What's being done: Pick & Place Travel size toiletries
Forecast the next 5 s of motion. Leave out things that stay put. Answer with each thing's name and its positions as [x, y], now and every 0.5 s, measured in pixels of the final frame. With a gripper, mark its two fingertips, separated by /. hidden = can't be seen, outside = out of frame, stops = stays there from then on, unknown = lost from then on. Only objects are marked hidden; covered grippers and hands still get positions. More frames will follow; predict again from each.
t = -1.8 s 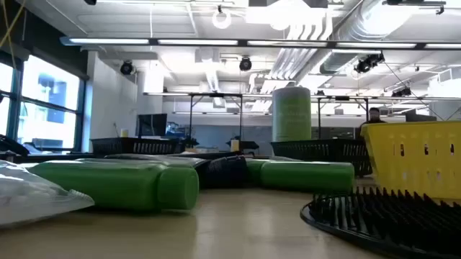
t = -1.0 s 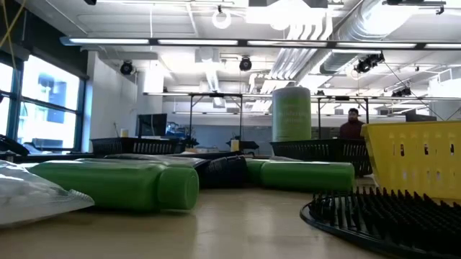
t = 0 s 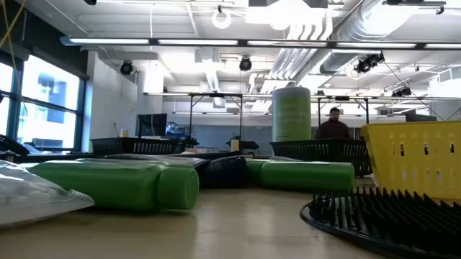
robot's left gripper: outside outside outside outside outside outside outside outside [124, 8]/[123, 8] [125, 53]/[124, 53] [126, 46]/[126, 46]
robot's right gripper: outside outside outside outside outside outside outside outside outside [358, 29]/[357, 29] [358, 30]/[357, 30]

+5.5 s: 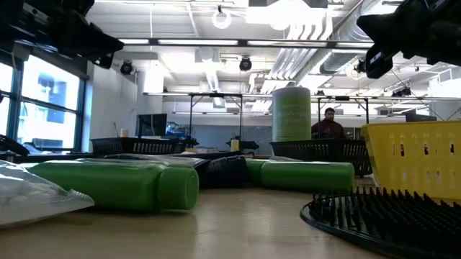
robot's right gripper: [358, 21]/[358, 22] [358, 21]/[358, 21] [357, 23]/[357, 23] [357, 24]/[357, 25] [355, 25]/[355, 25] [356, 24]/[356, 24] [355, 26]/[355, 26] [355, 26]/[355, 26] [352, 29]/[352, 29] [334, 27]/[334, 27] [301, 31]/[301, 31]

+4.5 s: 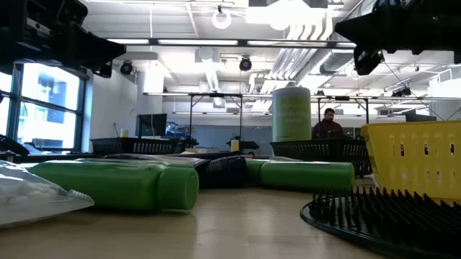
robot's right gripper: [334, 27]/[334, 27] [301, 31]/[301, 31] [269, 40]/[269, 40] [245, 55]/[245, 55] [236, 74]/[236, 74] [233, 73]/[233, 73] [235, 72]/[236, 77] [230, 64]/[233, 76] [228, 62]/[231, 74] [220, 104]/[223, 113] [222, 151]/[225, 153]

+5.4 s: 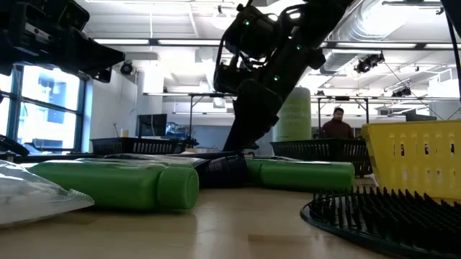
small green bottle: hidden hidden hidden hidden hidden [233, 93] [258, 88] [282, 84] [307, 79] [312, 114] [318, 132]
robot's right gripper: [222, 156]/[225, 157] [223, 171]/[226, 170] [224, 172]/[226, 171] [224, 171]/[226, 171] [227, 164]/[228, 164] [225, 91]/[227, 97] [253, 52]/[255, 60] [292, 62]/[295, 68] [298, 85]/[301, 88] [303, 120]/[309, 122] [307, 137]/[314, 141]

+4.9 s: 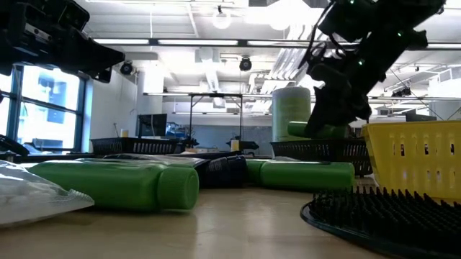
robot's right gripper: [306, 134]/[313, 138] [308, 141]/[315, 144] [311, 155]/[317, 156] [310, 155]/[318, 157] [292, 129]/[297, 132] [262, 74]/[265, 80] [252, 52]/[254, 59] [252, 52]/[254, 59] [252, 53]/[254, 59] [252, 53]/[254, 60] [248, 22]/[249, 30]

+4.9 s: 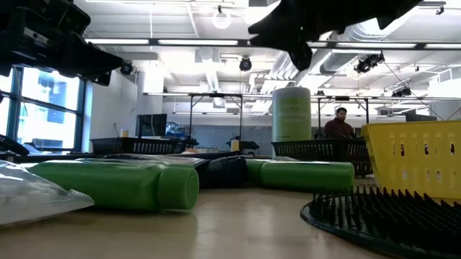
robot's left gripper: [121, 62]/[121, 61] [121, 62]/[121, 61] [121, 62]/[121, 62] [120, 68]/[120, 68] [120, 75]/[120, 75] [122, 77]/[122, 77] stops
robot's right gripper: [249, 31]/[250, 39] outside outside outside [246, 8]/[246, 8] [249, 70]/[249, 70] [274, 115]/[274, 115] [277, 115]/[277, 115] [275, 124]/[275, 124] [269, 124]/[281, 125] [250, 119]/[275, 123]

